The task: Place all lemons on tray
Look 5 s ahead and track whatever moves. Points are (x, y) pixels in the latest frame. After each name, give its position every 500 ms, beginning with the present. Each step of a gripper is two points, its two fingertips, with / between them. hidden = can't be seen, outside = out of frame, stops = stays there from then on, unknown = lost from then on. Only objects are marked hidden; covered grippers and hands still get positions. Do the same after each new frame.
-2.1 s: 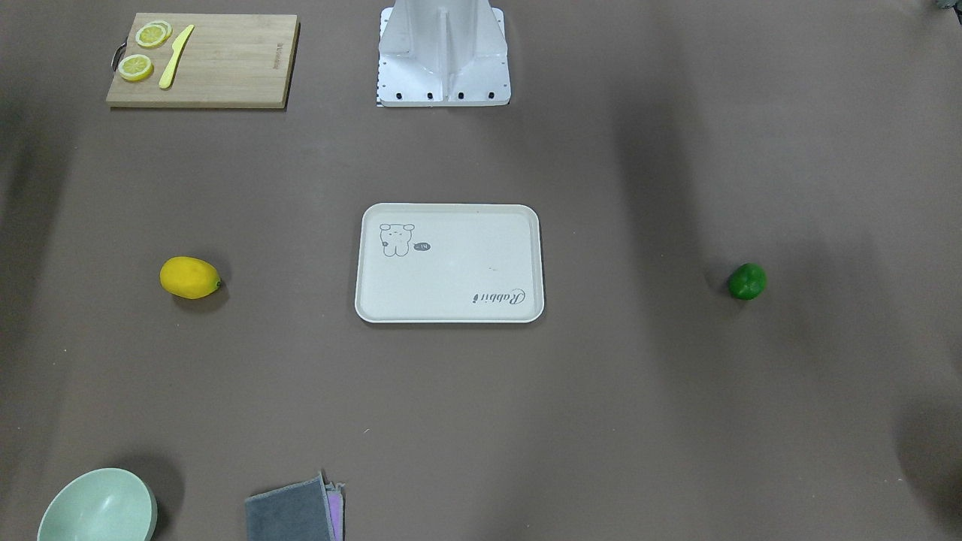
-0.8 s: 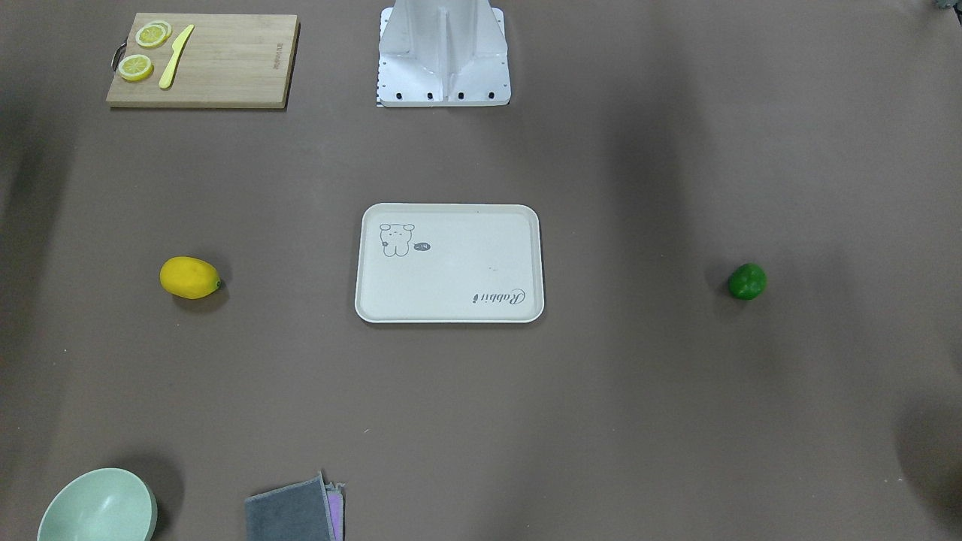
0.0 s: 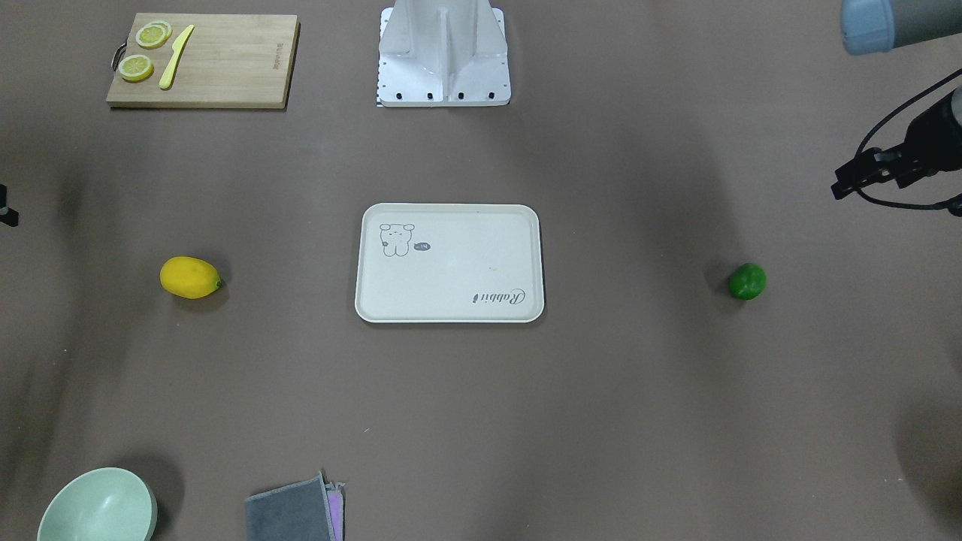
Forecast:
yellow lemon: (189, 278) (189, 278) (189, 278) (189, 278) (189, 278) (189, 278) (189, 278) (189, 278) (195, 277) (213, 272) (232, 267)
green lime: (747, 281) (747, 281) (747, 281) (747, 281) (747, 281) (753, 275) (771, 257) (790, 238) (777, 221) (689, 207) (601, 193)
robot's left gripper: (897, 183)/(839, 192) (862, 234)/(806, 240) (823, 258)/(774, 266) (786, 274)/(740, 284) (772, 283)/(727, 291) (766, 282)/(725, 288) (756, 281)/(726, 284) (782, 250)/(749, 254) (821, 213)/(782, 219) (752, 195)/(711, 203) (615, 175)/(574, 184)
robot's right gripper: (9, 220)/outside (108, 233)/(46, 248) (176, 234)/(118, 261) (183, 237)/(133, 275) (193, 235)/(146, 274) (193, 245)/(145, 284) (201, 258)/(157, 297) (204, 263)/(161, 302) (205, 263)/(167, 299) (205, 260)/(173, 290) (230, 246)/(197, 277)

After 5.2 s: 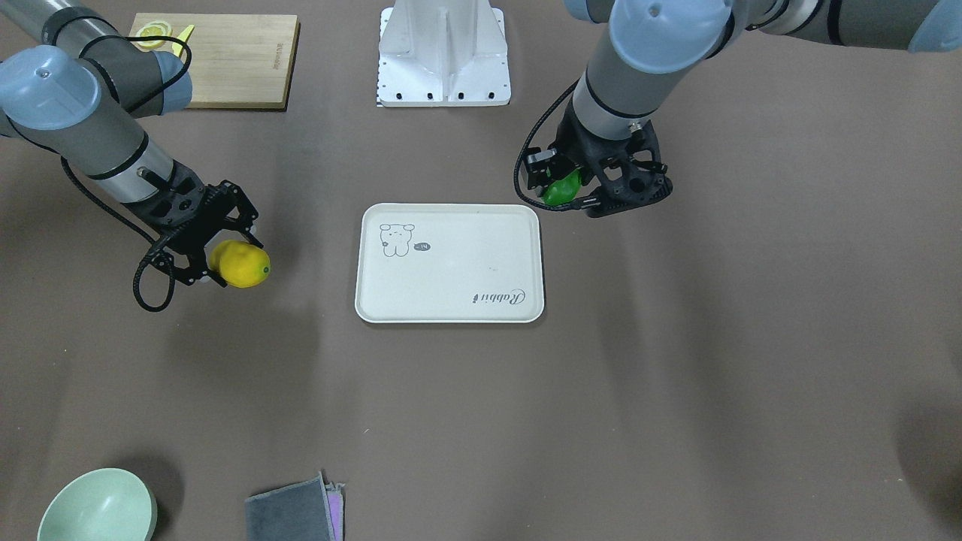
yellow lemon: (240, 264) (308, 266) (348, 263) (371, 257) (384, 255) (384, 259) (385, 265) stops
green lime: (561, 186) (544, 237) (529, 256) (515, 258) (497, 257) (471, 252) (448, 242) stops
robot's left gripper: (580, 181)/(541, 190) (559, 232)/(522, 241) (547, 253)/(513, 262) (527, 249)/(494, 259) (528, 248)/(485, 260) (582, 240)/(531, 253) (745, 214)/(685, 220) (861, 201)/(797, 203) (923, 171)/(861, 172) outside/(931, 149) outside/(957, 124)
robot's right gripper: (256, 248)/(224, 282) (327, 252)/(300, 287) (374, 244)/(350, 279) (396, 239)/(374, 272) (395, 242)/(374, 274) (394, 244)/(373, 276) (394, 238)/(364, 281) (389, 245)/(358, 289) (346, 258)/(308, 307) (269, 280)/(220, 324) (180, 265)/(123, 296)

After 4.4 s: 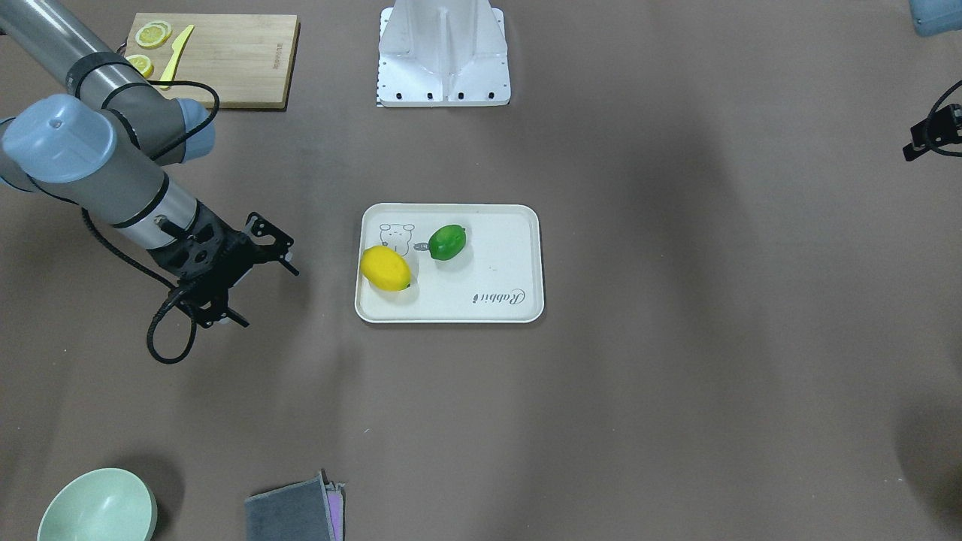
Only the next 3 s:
robot's left gripper: outside/(918, 153) outside/(953, 127) outside outside outside stops
robot's right gripper: (283, 277)/(236, 323) (199, 272)/(143, 305) (88, 239)/(29, 257) (10, 216)/outside outside outside outside

